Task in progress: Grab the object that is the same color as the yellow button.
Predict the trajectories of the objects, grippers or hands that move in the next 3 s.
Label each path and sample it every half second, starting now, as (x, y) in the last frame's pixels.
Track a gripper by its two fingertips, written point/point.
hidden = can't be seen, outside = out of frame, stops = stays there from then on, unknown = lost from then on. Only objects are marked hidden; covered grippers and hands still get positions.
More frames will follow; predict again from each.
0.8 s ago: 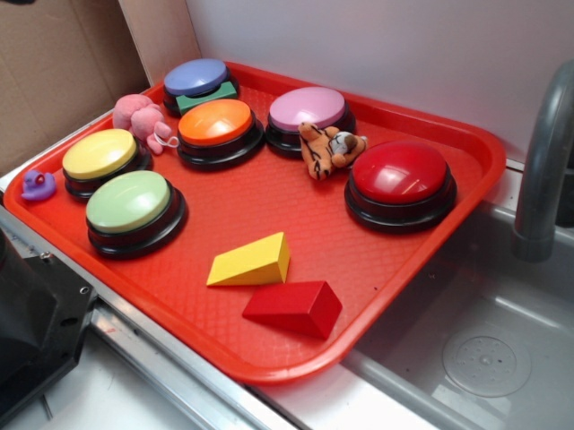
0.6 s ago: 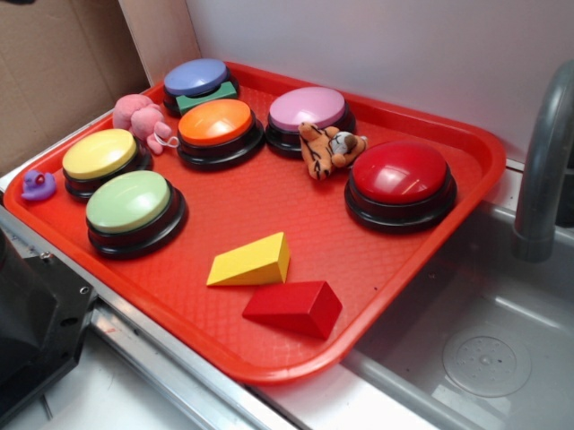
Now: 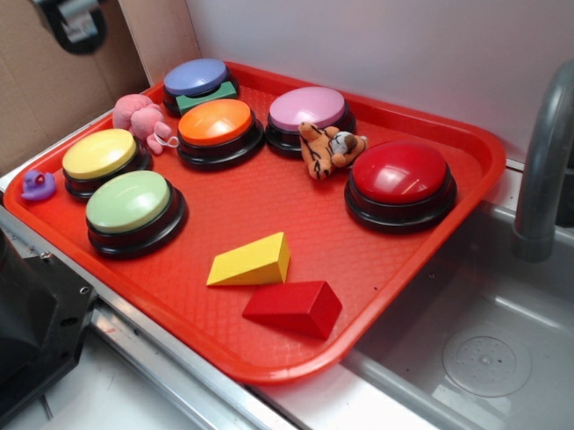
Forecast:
yellow wedge block: (255, 262) (255, 262) (255, 262) (251, 253) (246, 238) (240, 222) (237, 213)
robot's right gripper: (73, 11)/(99, 44) (201, 97)/(199, 147) (259, 181)/(255, 233) (283, 228)/(277, 283) (277, 242)/(273, 291) (276, 238)/(273, 279) (241, 163)/(257, 194)

